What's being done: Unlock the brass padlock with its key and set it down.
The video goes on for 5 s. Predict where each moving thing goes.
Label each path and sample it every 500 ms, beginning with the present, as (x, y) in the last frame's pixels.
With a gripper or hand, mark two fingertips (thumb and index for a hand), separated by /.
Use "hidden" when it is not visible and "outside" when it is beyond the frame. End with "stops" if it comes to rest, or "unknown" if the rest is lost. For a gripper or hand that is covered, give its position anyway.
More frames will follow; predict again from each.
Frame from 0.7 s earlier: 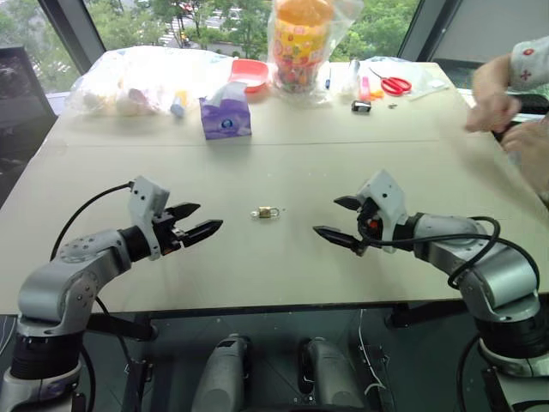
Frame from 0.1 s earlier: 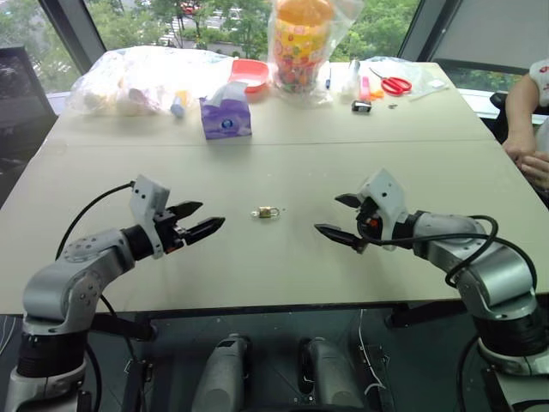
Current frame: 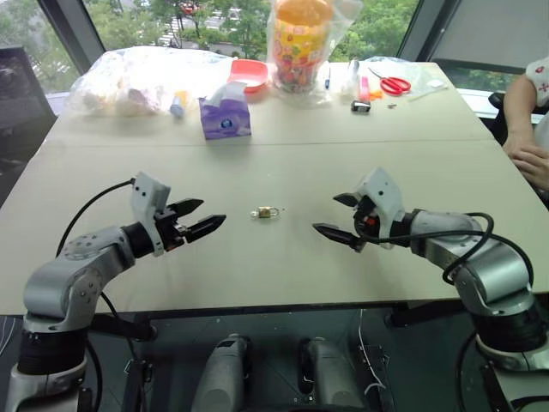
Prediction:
brass padlock: (268, 212) (264, 212) (261, 211) (266, 207) (264, 173) (266, 160) (266, 163) (263, 166) (264, 166) (266, 165) (269, 166)
small silver key: (256, 214) (252, 213) (249, 212) (253, 206) (252, 172) (254, 159) (254, 162) (250, 165) (251, 165) (253, 164) (256, 165)
left gripper: (204, 201)/(226, 216) (203, 203)/(223, 221) (201, 206)/(220, 225) (205, 196)/(223, 213) (237, 169)/(246, 177) (253, 158)/(256, 162) (257, 167)/(259, 171) (256, 173)/(260, 180) (247, 156)/(255, 168) (253, 162)/(256, 166) (258, 162)/(260, 166)
right gripper: (333, 198)/(311, 225) (306, 201)/(291, 222) (279, 203)/(271, 219) (264, 201)/(262, 212) (262, 166)/(260, 180) (265, 151)/(263, 167) (264, 154)/(262, 170) (261, 158)/(259, 174) (260, 157)/(259, 173) (263, 156)/(262, 173) (266, 158)/(265, 174)
hand on the right: (524, 147)/(515, 154) (518, 146)/(509, 153) (511, 146)/(504, 152) (510, 148)/(503, 154) (509, 148)/(501, 154) (508, 149)/(500, 154) (507, 149)/(499, 154) (507, 148)/(499, 154) (508, 149)/(500, 156) stops

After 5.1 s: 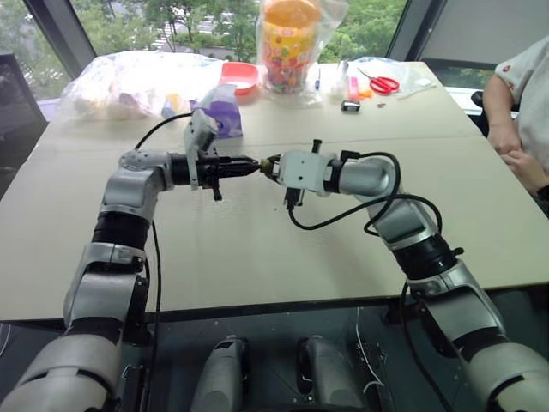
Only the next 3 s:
right gripper: (267, 159)/(265, 174) (264, 158)/(263, 174) (263, 157)/(262, 173) (263, 148)/(258, 179) (298, 122)/(273, 161) (296, 131)/(272, 167) (294, 139)/(271, 173)

